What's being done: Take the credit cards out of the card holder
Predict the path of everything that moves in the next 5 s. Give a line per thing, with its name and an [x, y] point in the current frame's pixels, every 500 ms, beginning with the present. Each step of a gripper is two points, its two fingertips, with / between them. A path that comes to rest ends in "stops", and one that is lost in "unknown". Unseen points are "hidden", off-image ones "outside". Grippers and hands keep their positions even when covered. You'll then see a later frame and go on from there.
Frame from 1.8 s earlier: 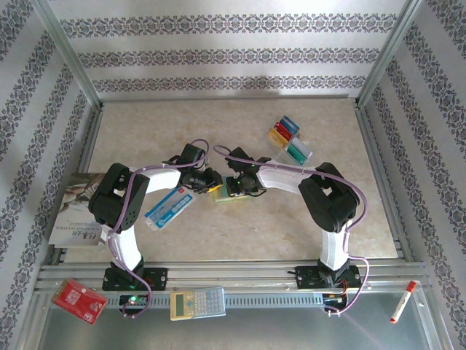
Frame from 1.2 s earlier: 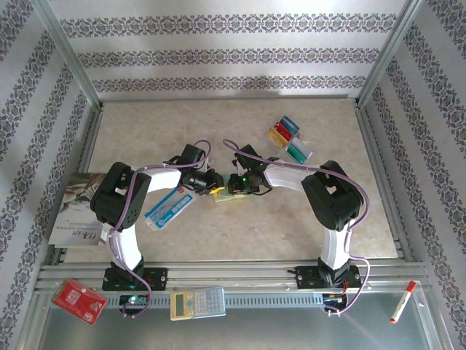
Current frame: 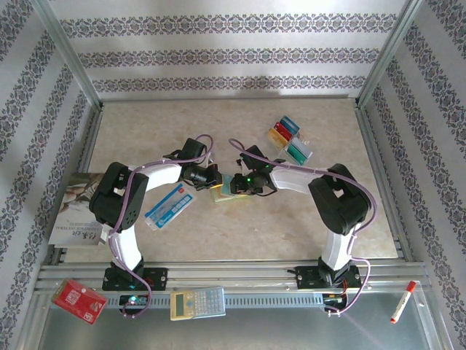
robot's left gripper: [222, 184]/[222, 184] [216, 180]/[217, 179] [217, 188]/[223, 185] [229, 184]/[237, 179] [233, 184]/[239, 180] [227, 181]/[233, 177] [216, 183]/[220, 181] [221, 189]/[224, 187] stops
robot's right gripper: [233, 190]/[238, 191] [237, 179]/[243, 180] [247, 171]/[253, 172] [252, 169]/[257, 170] [247, 173]/[253, 174] [244, 174]/[249, 175] [232, 183]/[236, 183] [235, 187]/[238, 188] stops

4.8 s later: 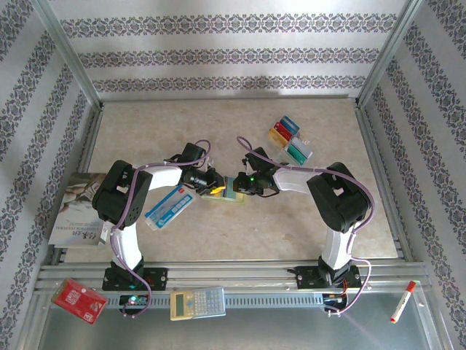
teal credit card: [229, 188] [230, 188] [228, 188] [224, 174] [220, 159] [225, 152] [226, 150] [244, 151] [265, 153] [281, 155] [294, 156]
robot's left gripper: [222, 189]/[225, 188] [224, 189]/[225, 188] [221, 188]/[222, 188] [204, 174]/[205, 174] [209, 160]/[210, 160] [219, 152]/[220, 152] [220, 153]/[220, 152] [196, 165]/[205, 158] [176, 169]/[196, 160] [177, 170]/[197, 161] [181, 172]/[200, 162]
robot's right gripper: [235, 189]/[238, 190] [235, 190]/[238, 190] [235, 189]/[238, 190] [233, 187]/[239, 188] [225, 158]/[235, 162] [229, 149]/[233, 154] [229, 150]/[230, 151] [246, 151]/[246, 151] [269, 154]/[269, 154] [281, 157]/[282, 157] [295, 153]/[295, 153]

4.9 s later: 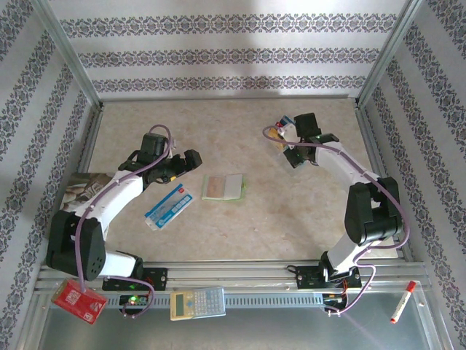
robot's left gripper: [180, 172]/[199, 162] [182, 172]/[201, 161] [183, 172]/[201, 161] [184, 172]/[202, 162] [184, 173]/[202, 162] [173, 180]/[192, 169] [168, 180]/[187, 168] [180, 182]/[195, 170] [197, 186]/[205, 180] [208, 191]/[214, 187] [212, 190]/[215, 188]
robot's right gripper: [293, 154]/[294, 154] [295, 151]/[296, 151] [294, 151]/[295, 151] [296, 150]/[299, 148] [283, 142]/[292, 138] [232, 173]/[243, 170] [216, 188]/[233, 186] [221, 192]/[236, 189] [224, 191]/[235, 189] stops

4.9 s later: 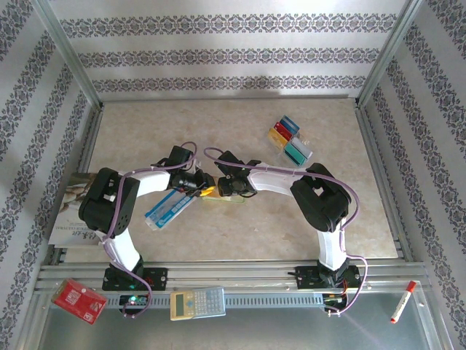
robot's left gripper: [212, 190]/[216, 187] [214, 189]/[214, 189] [217, 188]/[222, 184] [231, 186]/[240, 180] [232, 191]/[242, 185] [209, 177]/[220, 170] [200, 183]/[212, 176] [194, 184]/[203, 177] [200, 184]/[205, 180] [212, 190]/[216, 186] [212, 190]/[216, 187]
robot's right gripper: [225, 190]/[235, 189] [225, 190]/[237, 189] [234, 170]/[248, 171] [245, 168]/[258, 170] [252, 166]/[265, 169] [234, 172]/[247, 173] [218, 177]/[230, 177] [219, 188]/[232, 187] [224, 191]/[233, 189] stops

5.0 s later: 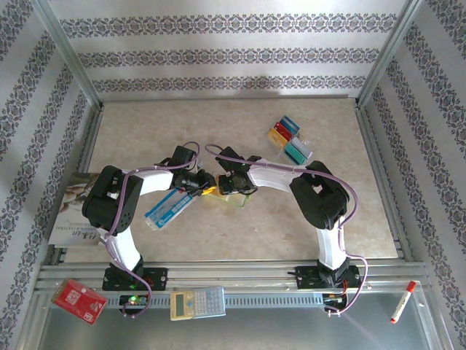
light green card holder: [229, 190] [232, 189] [235, 187] stops
orange credit card: [221, 187] [224, 185] [227, 183] hidden hidden hidden [230, 184] stops
robot's left gripper: [212, 190]/[216, 187] [217, 187]/[219, 186] [223, 183]/[226, 180] [233, 189]/[239, 184] [240, 189]/[248, 184] [243, 191]/[249, 188] [239, 189]/[244, 186] [218, 183]/[224, 180] [217, 189]/[224, 185] stops
robot's right gripper: [225, 190]/[233, 189] [226, 190]/[233, 189] [229, 175]/[238, 175] [242, 169]/[251, 170] [247, 165]/[255, 168] [249, 168]/[256, 171] [248, 176]/[254, 178] [240, 184]/[246, 186] stops

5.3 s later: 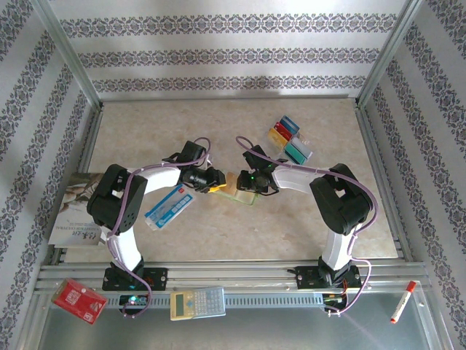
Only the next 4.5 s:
robot's left gripper: [220, 188]/[226, 185] [227, 186]/[232, 183] [227, 186]/[228, 185] [219, 191]/[219, 191] [212, 194]/[219, 191] [215, 191]/[219, 188] [213, 190]/[219, 187] [213, 192]/[219, 189] [218, 193]/[222, 191] [223, 192]/[227, 190]
robot's right gripper: [241, 187]/[248, 188] [241, 186]/[248, 188] [242, 186]/[248, 187] [235, 181]/[241, 182] [228, 189]/[234, 190] [229, 190]/[235, 191] [229, 190]/[235, 191] [229, 190]/[235, 191] [230, 190]/[236, 191] [233, 188]/[237, 189]

